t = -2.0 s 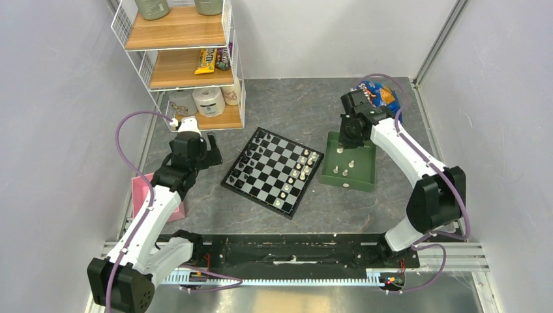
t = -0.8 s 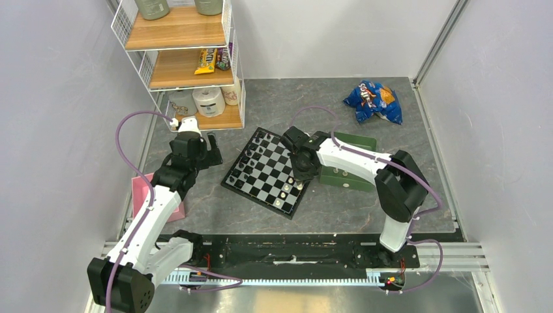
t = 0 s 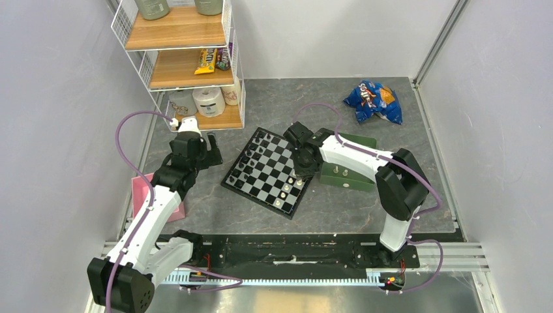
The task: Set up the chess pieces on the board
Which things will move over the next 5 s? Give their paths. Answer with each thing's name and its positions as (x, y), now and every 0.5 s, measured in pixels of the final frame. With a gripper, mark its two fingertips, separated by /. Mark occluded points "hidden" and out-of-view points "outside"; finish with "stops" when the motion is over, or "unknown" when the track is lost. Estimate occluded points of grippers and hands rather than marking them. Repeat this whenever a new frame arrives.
white chess piece: hidden hidden hidden hidden hidden hidden (352, 163) (352, 163) (351, 163) (350, 161) (342, 152)
robot's right gripper: (300, 178)/(301, 178) (299, 178)/(300, 178) (299, 178)/(300, 178) (300, 178)/(300, 178) (299, 179)/(300, 179) (295, 179)/(303, 177) (325, 146)/(339, 148) (350, 160)/(359, 162) (351, 161)/(356, 162) (352, 161)/(352, 161) (346, 149)/(346, 149)

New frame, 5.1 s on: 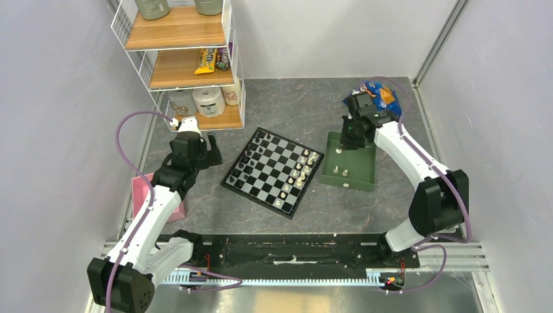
white chess piece: (339, 150) (299, 179) (295, 191) stops
robot's right gripper: (341, 148)/(341, 148) (300, 175)/(300, 175) (295, 188)/(295, 188) (297, 189)/(297, 189) (295, 186)/(295, 186) (293, 187)/(297, 186) (293, 177)/(302, 174) (334, 155)/(345, 156) (333, 166)/(343, 167) (335, 169)/(338, 170) (339, 165)/(339, 165)

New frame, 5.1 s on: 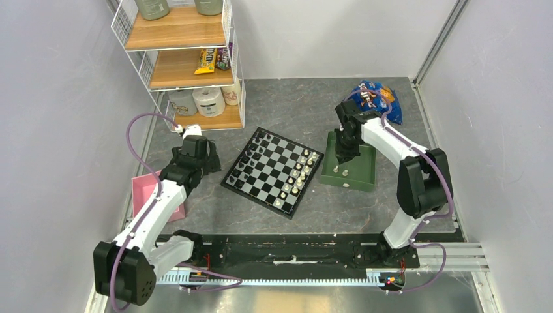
white chess piece: (336, 169) (336, 169) (336, 169) (335, 164) (333, 157) (318, 169) (296, 191) (291, 200) stops
robot's right gripper: (339, 162)/(339, 162) (331, 161)/(344, 163) (333, 166)/(340, 167) (337, 165)/(337, 165) (337, 153)/(337, 153) (313, 162)/(313, 162) (296, 189)/(296, 189) (292, 197)/(292, 197) (291, 196)/(291, 196) (290, 197)/(292, 196) (288, 196)/(295, 193)

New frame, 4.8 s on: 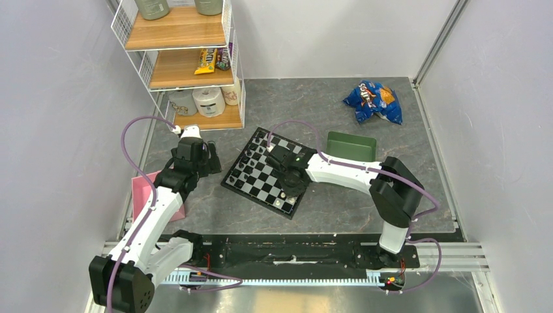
robot's right gripper: (290, 196)/(293, 195) (283, 189)/(298, 181) (313, 157)/(331, 156) (332, 156)/(349, 159) (337, 157)/(353, 161) (334, 152)/(350, 158) (338, 165)/(353, 170) (338, 164)/(352, 168) (338, 165)/(353, 168) (337, 168)/(351, 171) (341, 171)/(347, 172)

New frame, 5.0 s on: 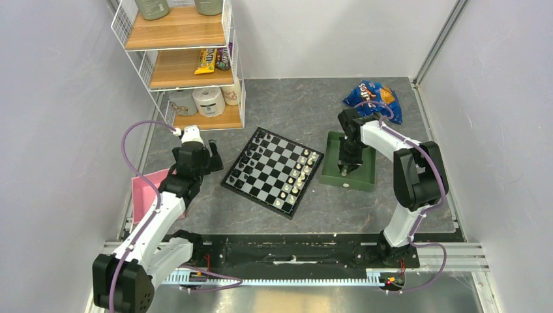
white chess piece: (344, 172) (343, 166) (342, 155) (319, 162) (295, 192) (290, 205) stops
robot's right gripper: (342, 171)/(346, 172) (345, 166)/(345, 166) (344, 154)/(344, 154) (324, 161)/(324, 161) (298, 193)/(298, 193) (291, 202)/(291, 202) (289, 203)/(289, 203) (288, 204)/(288, 204) (285, 206)/(290, 204) (283, 197)/(295, 193) (318, 170)/(334, 171)

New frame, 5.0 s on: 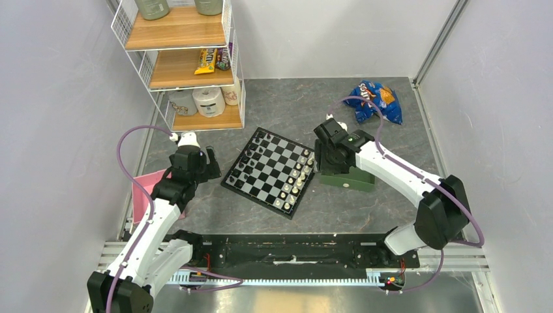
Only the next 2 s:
green tray: (349, 162) (349, 162) (353, 160) (364, 157) (373, 154)
robot's left gripper: (193, 171)/(216, 166) (193, 171)/(216, 166) (193, 172)/(216, 167) (193, 171)/(216, 166) (179, 159)/(202, 146)
robot's right gripper: (317, 171)/(333, 172) (317, 170)/(322, 170) (332, 167)/(336, 167) (343, 151)/(366, 153) (374, 131)/(395, 143)

